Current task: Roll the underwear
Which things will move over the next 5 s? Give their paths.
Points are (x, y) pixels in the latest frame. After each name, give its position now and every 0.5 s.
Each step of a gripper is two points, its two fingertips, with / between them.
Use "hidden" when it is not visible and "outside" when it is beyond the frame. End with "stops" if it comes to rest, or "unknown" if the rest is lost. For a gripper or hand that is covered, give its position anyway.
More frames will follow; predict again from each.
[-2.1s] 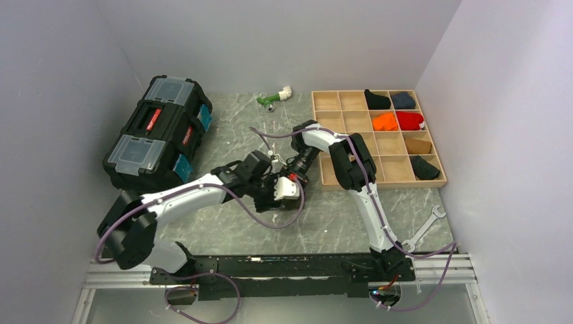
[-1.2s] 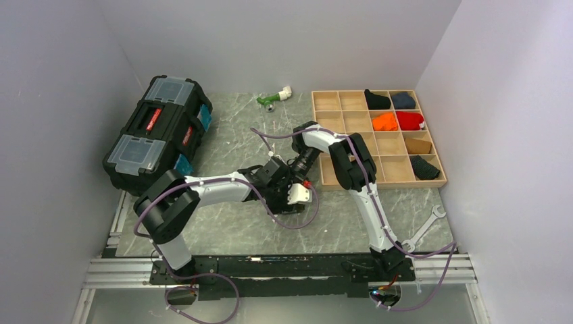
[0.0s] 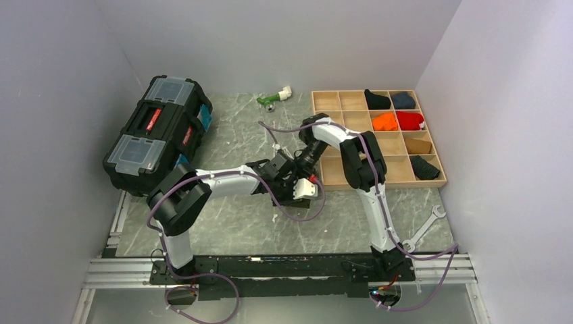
robot's left gripper: (290, 201)/(290, 206) (292, 201)/(292, 205) (296, 200)/(296, 202) (297, 199)/(297, 200) (297, 203)/(298, 203) (296, 204)/(297, 204) (296, 205)/(296, 205) (294, 206)/(295, 205) (291, 204)/(292, 203) (276, 201)/(278, 200) (254, 180)/(257, 182)
robot's right gripper: (300, 196)/(300, 194) (312, 181)/(313, 178) (331, 176)/(333, 171) (322, 193)/(325, 184) (309, 204)/(311, 190) (306, 213)/(307, 189) (304, 208)/(305, 194) (304, 205)/(304, 198) stops

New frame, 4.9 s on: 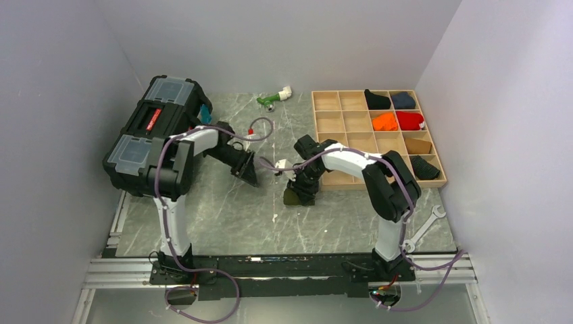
olive green underwear: (299, 197) (295, 198) (295, 200) (294, 203) (294, 205) (294, 206) (295, 205) (295, 205) (296, 204) (292, 197) (288, 192)
robot's left gripper: (257, 185)/(260, 186) (247, 178)/(251, 183) (265, 183)/(267, 195) (284, 193)/(284, 209) (288, 192)/(288, 209) (290, 194)/(288, 212) (290, 196)/(288, 209) (289, 202)/(288, 205) (287, 202)/(286, 206) (280, 196)/(279, 201) (278, 187)/(278, 191)
robot's right gripper: (302, 204)/(303, 199) (298, 205)/(299, 202) (296, 207)/(297, 207) (295, 208)/(296, 209) (295, 209)/(296, 209) (295, 209)/(296, 209) (296, 209)/(297, 209) (296, 208)/(297, 209) (299, 198)/(302, 192) (302, 180)/(306, 168) (314, 161)/(325, 144)

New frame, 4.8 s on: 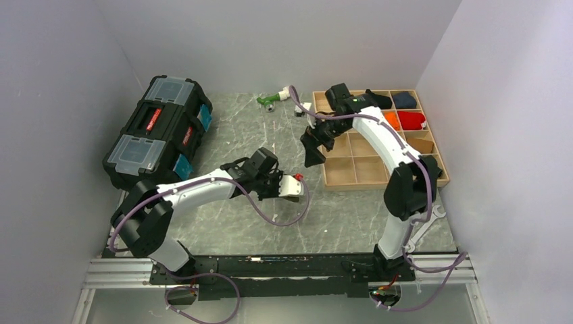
olive green underwear: (289, 193) (286, 190) (282, 187) (276, 184) (264, 176) (256, 164) (249, 162) (244, 162) (251, 162) (286, 154) (328, 151)
wooden compartment tray with rolled garments: (379, 139) (379, 139) (379, 139) (377, 139) (360, 141) (339, 146) (332, 157) (327, 168) (324, 172) stops
robot's left gripper: (279, 190)/(279, 195) (274, 182)/(274, 187) (270, 181)/(270, 186) (267, 180)/(267, 185) (248, 175)/(249, 180) (241, 164)/(243, 169) (237, 164)/(238, 168) (226, 160)/(228, 165) (233, 163)/(234, 168) (275, 152)/(276, 157) (320, 151)/(321, 156)
robot's right gripper: (306, 165)/(312, 148) (338, 160)/(356, 145) (373, 172)/(392, 167) (378, 181)/(384, 180) (368, 182)/(370, 181) (350, 188)/(353, 187) (332, 204)/(339, 200) (322, 217)/(327, 212) (322, 209)/(330, 198) (357, 173)/(370, 167) (384, 179)/(396, 178)

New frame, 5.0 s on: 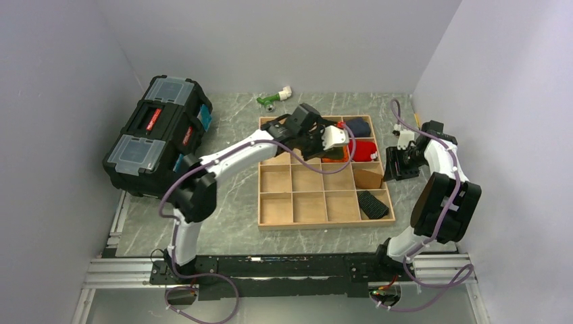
olive green underwear: (332, 151) (343, 173) (339, 179) stops
robot's left gripper: (322, 151)/(323, 156) (336, 171)/(336, 175) (332, 178)/(332, 182) (332, 176)/(332, 180) (332, 178)/(332, 182) (333, 176)/(332, 184) (334, 173)/(333, 186) (333, 174)/(332, 191) (332, 169)/(332, 187) (336, 158)/(338, 176) (329, 158)/(333, 176)
robot's right gripper: (384, 179)/(396, 179) (384, 182)/(394, 182) (384, 184)/(393, 184) (383, 186)/(393, 186) (382, 187)/(392, 187) (381, 188)/(391, 188) (381, 188)/(391, 188) (381, 188)/(391, 188) (380, 188)/(390, 188) (377, 188)/(393, 189) (375, 186)/(393, 188)

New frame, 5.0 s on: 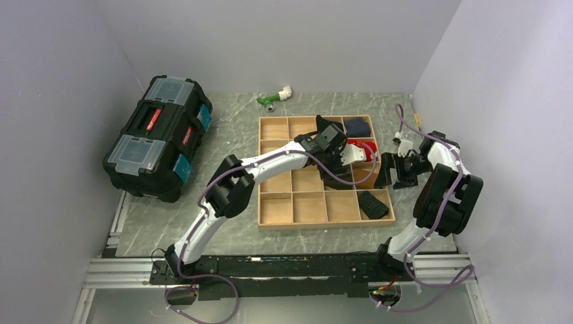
robot's left gripper: (329, 159)/(332, 176) (327, 158)/(331, 175) (329, 152)/(334, 171) (296, 116)/(311, 139) (216, 119)/(241, 138) (171, 143)/(202, 155) (163, 171)/(194, 177) stops
robot's right gripper: (375, 186)/(393, 187) (375, 181)/(393, 182) (376, 176)/(394, 175) (379, 166)/(400, 163) (383, 149)/(406, 145) (381, 146)/(405, 144) (377, 156)/(401, 151) (378, 164)/(405, 158) stops

